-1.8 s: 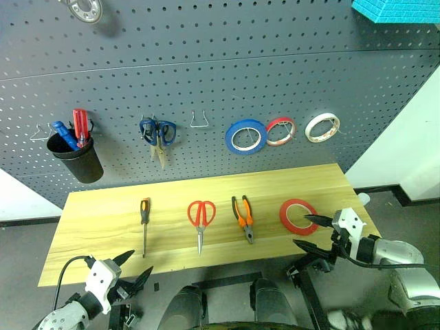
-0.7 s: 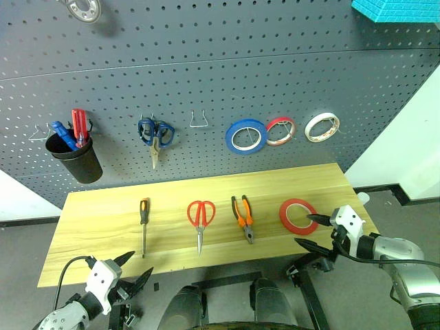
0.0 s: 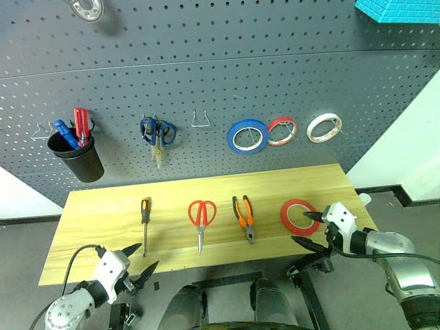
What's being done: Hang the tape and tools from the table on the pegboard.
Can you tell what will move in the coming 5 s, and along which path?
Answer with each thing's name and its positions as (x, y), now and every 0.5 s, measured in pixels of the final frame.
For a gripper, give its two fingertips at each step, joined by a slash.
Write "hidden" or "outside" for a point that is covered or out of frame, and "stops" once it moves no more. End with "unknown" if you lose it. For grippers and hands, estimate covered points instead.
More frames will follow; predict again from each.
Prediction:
large red tape roll: (298, 217) (298, 217) (297, 216) (295, 205) (292, 194) (291, 168) (287, 145) (279, 139) (277, 139) (274, 137) (270, 137)
orange and black pliers: (243, 219) (243, 219) (243, 219) (243, 219) (243, 219) (243, 219) (243, 219) (241, 218) (239, 217) (238, 217) (235, 216)
black and orange screwdriver: (144, 221) (144, 221) (144, 221) (144, 221) (144, 221) (144, 221) (144, 221) (141, 223) (140, 225) (138, 226) (135, 227)
left gripper: (142, 243)/(159, 261) (198, 204)/(209, 225) (214, 206)/(226, 227) (208, 203)/(220, 225) (201, 201)/(213, 223) (202, 197)/(214, 218) (203, 194)/(215, 214) (187, 206)/(199, 226) (172, 213)/(185, 231) (169, 213)/(181, 231) (171, 216)/(181, 234)
right gripper: (302, 213)/(291, 237) (291, 214)/(280, 235) (294, 216)/(283, 230) (290, 210)/(283, 222) (287, 205)/(282, 214) (284, 180)/(283, 189) (283, 158)/(280, 171) (270, 178)/(262, 202) (242, 197)/(236, 222) (228, 200)/(224, 221) (228, 203)/(224, 220)

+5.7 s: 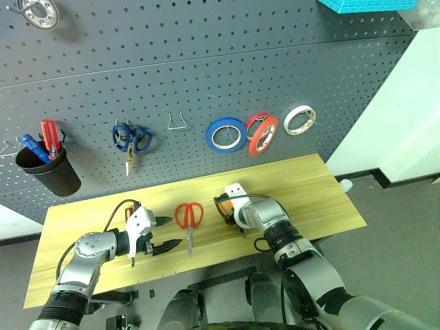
large red tape roll: (263, 136) (264, 135) (265, 135) (266, 134) (266, 134) (268, 129) (269, 128) (269, 128) (269, 127) (270, 126) (275, 126)
orange and black pliers: (230, 214) (206, 168) (177, 110) (158, 69) (160, 72) (164, 77) (166, 77) (165, 75) (169, 85) (173, 97) (177, 98)
black and orange screwdriver: (131, 230) (130, 229) (130, 229) (129, 229) (130, 228) (131, 224) (131, 223) (131, 223) (130, 223) (129, 222) (133, 220)
left gripper: (173, 219)/(183, 239) (160, 209)/(174, 227) (145, 196)/(162, 212) (137, 190)/(156, 205) (134, 199)/(155, 213) (130, 207)/(151, 222) (129, 211)/(151, 225) (118, 193)/(142, 206) (116, 189)/(141, 202) (117, 190)/(141, 204) (108, 208)/(133, 222)
right gripper: (228, 209)/(224, 217) (209, 166)/(200, 176) (186, 112)/(170, 125) (171, 75)/(151, 89) (173, 78)/(152, 91) (177, 82)/(156, 95) (179, 81)/(158, 94) (179, 80)/(158, 92) (181, 79)/(158, 97) (181, 74)/(155, 100) (230, 96)/(201, 132)

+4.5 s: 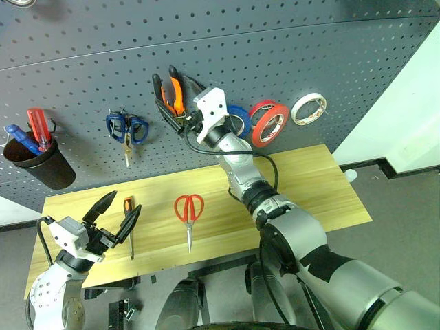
large red tape roll: (270, 126) (275, 126) (279, 129) (280, 129) (283, 129) (286, 130) stops
orange and black pliers: (173, 97) (177, 98) (185, 97) (187, 97) (188, 97) (191, 97) (193, 97) stops
red-handled scissors: (189, 217) (192, 216) (195, 216) (196, 216) (196, 216) (198, 216) (199, 215) (201, 212) (184, 204) (138, 169) (103, 126)
black and orange screwdriver: (129, 222) (133, 220) (136, 218) (137, 217) (138, 217) (140, 216) stops
left gripper: (117, 190)/(141, 204) (108, 208)/(133, 222) (131, 227)/(151, 237) (172, 219)/(194, 228) (186, 223)/(204, 231) (191, 223)/(204, 226) (195, 222)/(202, 224) (196, 220)/(201, 222) (178, 215)/(183, 217) (140, 188)/(145, 191) (115, 148)/(120, 153)
right gripper: (181, 74)/(155, 100) (230, 96)/(201, 132) (224, 173)/(210, 200) (233, 179)/(219, 204) (241, 184)/(230, 212) (271, 217)/(269, 248) (281, 216)/(282, 249) (277, 213)/(276, 245) (268, 189)/(264, 223) (258, 170)/(252, 207) (254, 164)/(249, 203)

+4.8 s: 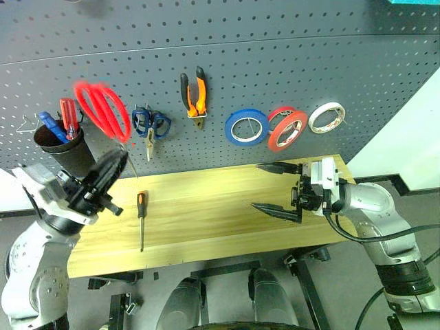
large red tape roll: (287, 131) (287, 133) (286, 135) (284, 136) stops
orange and black pliers: (195, 98) (196, 100) (197, 102) (195, 104) (194, 105) stops
red-handled scissors: (108, 122) (96, 131) (112, 144) (125, 146) (133, 145) (145, 143) (152, 144) (146, 144) (141, 142) (143, 143) (147, 143)
black and orange screwdriver: (142, 216) (142, 217) (142, 218) (141, 219) (141, 220) (141, 221) (142, 221) (142, 221) (139, 223) (110, 202) (37, 135)
left gripper: (122, 148)/(128, 153) (104, 148)/(109, 153) (113, 160)/(118, 164) (123, 158)/(127, 163) (116, 174)/(132, 182) (112, 194)/(137, 203) (123, 206)/(145, 212) (133, 210)/(148, 213) (136, 213)/(143, 215) (109, 194)/(117, 198) outside
right gripper: (256, 166)/(250, 204) (252, 162)/(247, 201) (247, 140)/(242, 186) (245, 147)/(240, 192) (248, 159)/(243, 201) (249, 173)/(245, 212) (247, 182)/(245, 221) (249, 183)/(245, 222) (250, 178)/(245, 217) (246, 164)/(241, 204) (241, 152)/(235, 194)

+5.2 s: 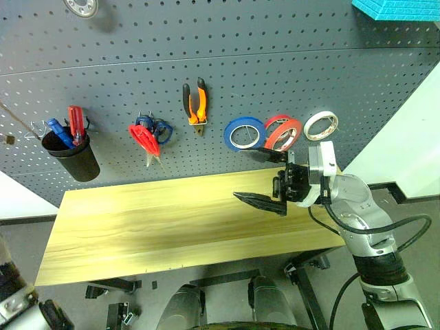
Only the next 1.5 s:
black and orange screwdriver: (3, 105) (7, 98) (69, 136) (79, 141)
left gripper: outside (1, 76)/(8, 81) (32, 96)/(57, 98) (54, 142)/(81, 148)
right gripper: (239, 151)/(233, 193) (236, 133)/(233, 176) (236, 133)/(232, 175) (258, 148)/(250, 184)

